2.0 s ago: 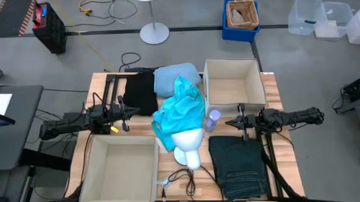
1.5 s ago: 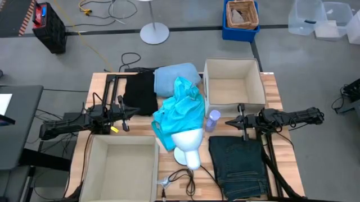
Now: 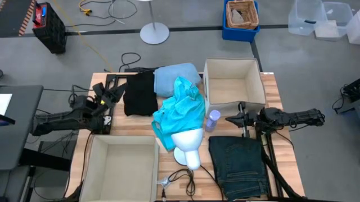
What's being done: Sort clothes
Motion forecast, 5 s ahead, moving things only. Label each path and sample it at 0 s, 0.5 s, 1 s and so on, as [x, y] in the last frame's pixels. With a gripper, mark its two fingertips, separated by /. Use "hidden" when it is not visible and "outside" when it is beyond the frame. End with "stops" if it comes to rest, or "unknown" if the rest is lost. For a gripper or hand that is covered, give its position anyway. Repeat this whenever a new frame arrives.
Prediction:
robot's left gripper: [129, 82]/[129, 82] [143, 76]/[146, 77] [143, 83]/[148, 84] [139, 86]/[146, 88] [142, 70]/[149, 71] [136, 67]/[143, 68] [136, 66]/[141, 68] [135, 71]/[141, 72] [134, 77]/[140, 78] [134, 82]/[140, 83] [133, 85]/[139, 86]
robot's right gripper: [227, 119]/[227, 119] [245, 119]/[245, 118] [268, 102]/[268, 101] [256, 94]/[256, 94] [241, 94]/[241, 94] [239, 95]/[239, 95] stops

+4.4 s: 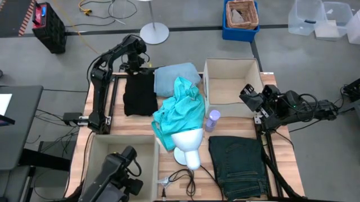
black garment: [141, 94] [141, 94] [141, 94] [141, 93] [141, 93] [140, 91] [139, 87] [137, 88] [136, 91] [135, 94] [125, 104]
robot's left gripper: [134, 80]/[140, 82] [133, 84]/[139, 85] [134, 85]/[139, 86] [137, 86]/[137, 86] [138, 82]/[138, 82] [137, 77]/[137, 77] [134, 71]/[134, 71] [132, 72]/[132, 72] [127, 73]/[127, 73] [125, 67]/[125, 67] [108, 77]/[108, 77]

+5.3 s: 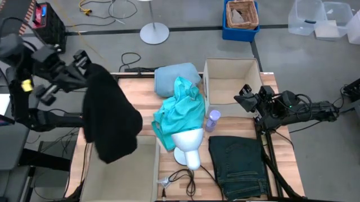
black garment: [110, 115] [93, 117] [82, 127] [84, 144] [93, 168] [109, 175] [121, 168] [130, 175] stops
robot's left gripper: [89, 86]/[89, 86] [55, 95]/[55, 95] [37, 107]/[37, 107] [39, 132]/[39, 132] [49, 171]/[49, 171] [85, 170]/[85, 170] [105, 164]/[102, 165] [114, 158]/[104, 163] [149, 114]/[146, 122] [164, 98]/[164, 105] [169, 90]/[169, 97]
robot's right gripper: [235, 98]/[234, 98] [234, 98]/[234, 98] [233, 99]/[233, 99] [233, 99]/[233, 99] [232, 99]/[232, 99] [233, 100]/[232, 99] [232, 100]/[232, 99] [232, 100]/[232, 100] [242, 94]/[242, 94] [263, 93]/[262, 93] [233, 115]/[232, 114]

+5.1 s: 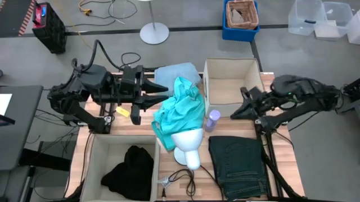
robot's left gripper: [168, 89]/[168, 96] [165, 82]/[166, 90] [150, 82]/[150, 89] [147, 86]/[146, 93] [146, 87]/[146, 94] [146, 88]/[146, 95] [146, 93]/[145, 100] stops
robot's right gripper: [232, 122]/[231, 120] [238, 146]/[237, 136] [232, 150]/[234, 140] [236, 154]/[238, 146] [224, 160]/[228, 153] [212, 164]/[217, 157] [211, 161]/[217, 155] [210, 162]/[217, 158] [206, 163]/[214, 159] [208, 162]/[218, 157] [213, 161]/[222, 157]

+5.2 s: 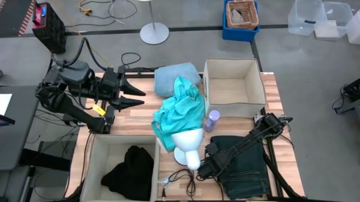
dark folded jeans: [241, 167] [242, 167] [242, 168] [244, 170] [245, 171] [244, 171] [242, 171] [237, 171] [230, 169] [226, 167] [224, 163]
robot's right gripper: [214, 161]/[223, 157] [219, 160]/[221, 160] [221, 164]/[221, 164] [228, 165]/[228, 165] [227, 167]/[227, 167] [226, 164]/[226, 164] [223, 167]/[223, 167] [222, 173]/[222, 173] [217, 169]/[217, 169] [214, 166]/[214, 166] [212, 163]/[212, 163]

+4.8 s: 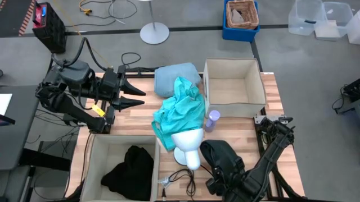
dark folded jeans: [226, 166] [220, 159] [218, 156] [221, 155] [219, 147] [216, 136] [215, 125] [214, 113] [213, 95] [205, 78] [199, 75]
robot's left gripper: [146, 95]/[144, 102] [146, 95]/[144, 102] [146, 95]/[144, 102] [146, 95]/[145, 102] [146, 95]/[145, 102] [146, 95]/[145, 102] [146, 95]/[145, 102] [146, 95]/[145, 102] [146, 92]/[145, 98] [145, 88]/[145, 95] [131, 74]/[130, 81]
robot's right gripper: [213, 165]/[213, 165] [207, 156]/[207, 156] [206, 152]/[206, 152] [219, 154]/[219, 154] [226, 143]/[226, 143] [228, 131]/[228, 131] [230, 120]/[230, 120] [232, 104]/[232, 104] [234, 83]/[234, 83] [230, 67]/[230, 67] [215, 60]/[215, 60]

